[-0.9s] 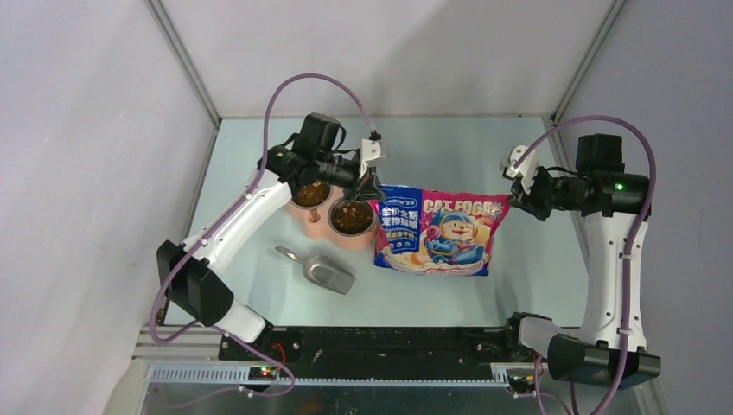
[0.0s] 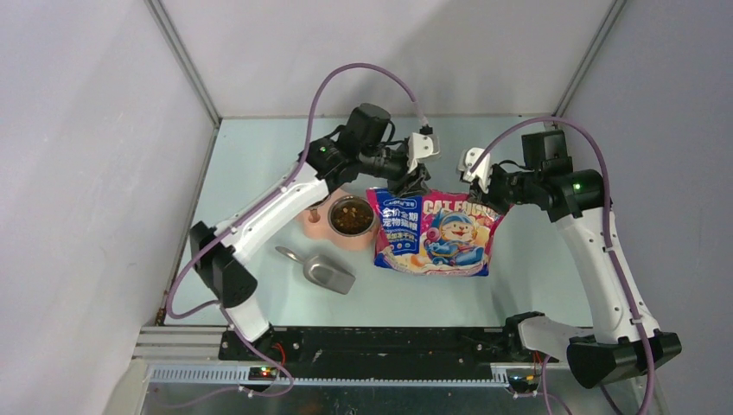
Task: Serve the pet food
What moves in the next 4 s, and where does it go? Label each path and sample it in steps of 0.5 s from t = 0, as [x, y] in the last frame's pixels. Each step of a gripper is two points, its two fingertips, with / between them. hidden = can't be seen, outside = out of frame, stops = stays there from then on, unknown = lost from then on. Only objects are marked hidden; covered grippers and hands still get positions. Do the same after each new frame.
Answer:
pink and blue cat food bag: [436, 232] [436, 232] [436, 233] [436, 233] [436, 233] [440, 227] [476, 203] [488, 198] [487, 199]
robot's left gripper: [430, 180]/[431, 193] [437, 199]/[437, 200] [408, 200]/[408, 200] [387, 200]/[387, 200] [370, 202]/[370, 202] [337, 194]/[341, 206] [326, 214]/[331, 225] [282, 194]/[307, 208] [230, 153]/[269, 165]
robot's right gripper: [467, 198]/[467, 198] [467, 198]/[467, 198] [463, 198]/[463, 198] [463, 198]/[463, 198] [464, 199]/[464, 199] [475, 193]/[475, 193] [519, 169]/[519, 169] [524, 169]/[557, 151] [541, 165]/[583, 163]

